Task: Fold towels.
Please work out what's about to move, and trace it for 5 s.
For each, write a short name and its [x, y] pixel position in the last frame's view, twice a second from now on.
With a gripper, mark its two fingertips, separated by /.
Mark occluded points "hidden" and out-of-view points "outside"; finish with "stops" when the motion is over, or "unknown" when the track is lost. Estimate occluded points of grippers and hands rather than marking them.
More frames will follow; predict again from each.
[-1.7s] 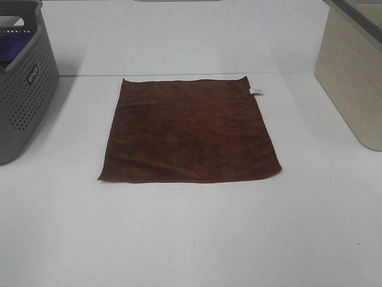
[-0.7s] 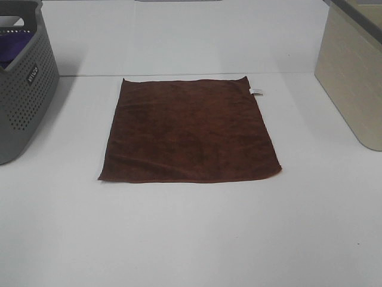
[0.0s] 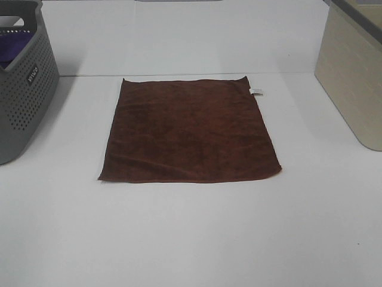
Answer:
left gripper: outside outside outside outside outside outside outside outside [67, 144]/[25, 145] [81, 156]/[39, 159] [97, 162]/[59, 171]
right gripper: outside outside outside outside outside outside outside outside [349, 157]/[381, 160] [320, 153]/[354, 159] [291, 154]/[324, 163]

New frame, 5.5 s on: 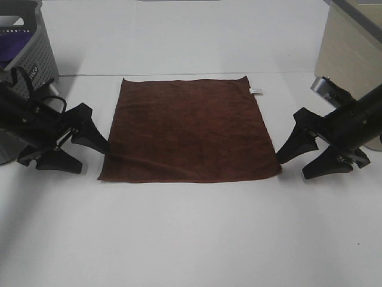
brown towel: [189, 132] [189, 132] [187, 132] [188, 136] [186, 146] [185, 139] [184, 118] [184, 116] [184, 119] stops
left gripper: [110, 152]/[81, 172] [124, 147]/[100, 172] [136, 160]/[121, 168] [124, 175]/[121, 178] [114, 188]/[110, 191] [114, 160]/[110, 163] [122, 100]/[118, 103] [129, 96]/[125, 99] [137, 98]/[113, 109] [129, 103]/[98, 117] [139, 101]/[111, 117]
right gripper: [278, 162]/[304, 178] [269, 160]/[293, 179] [244, 164]/[259, 171] [258, 175]/[262, 178] [268, 186]/[273, 191] [264, 155]/[269, 160] [254, 91]/[258, 94] [247, 93]/[251, 96] [242, 89]/[267, 97] [250, 91]/[281, 99] [252, 92]/[285, 100]

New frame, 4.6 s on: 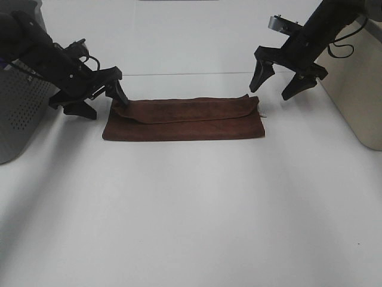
brown towel: [184, 120] [185, 120] [185, 120] [164, 114] [170, 113] [187, 115] [192, 116] [194, 116] [199, 117] [206, 117] [212, 117]
left gripper: [127, 105]/[95, 118] [142, 101]/[114, 117] [135, 112]/[127, 116] [116, 91]/[112, 93] [144, 83]/[140, 84] [191, 83]/[187, 84] [196, 72]/[184, 80] [189, 58]/[168, 73] [181, 50]/[153, 70] [170, 53]/[142, 72] [162, 56]/[133, 73]
right gripper: [252, 91]/[284, 99] [252, 92]/[285, 100] [252, 92]/[285, 100] [252, 92]/[285, 100] [252, 92]/[285, 100] [252, 92]/[285, 100] [242, 81]/[272, 94] [229, 67]/[255, 86] [221, 65]/[244, 87] [220, 80]/[241, 101] [225, 84]/[246, 103]

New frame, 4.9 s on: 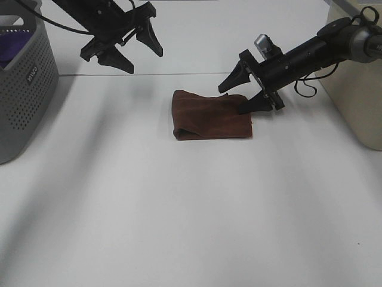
right gripper: [220, 91]/[239, 112] [239, 64]/[267, 77] [258, 36]/[296, 43] [270, 17]/[315, 20] outside outside outside outside outside outside outside

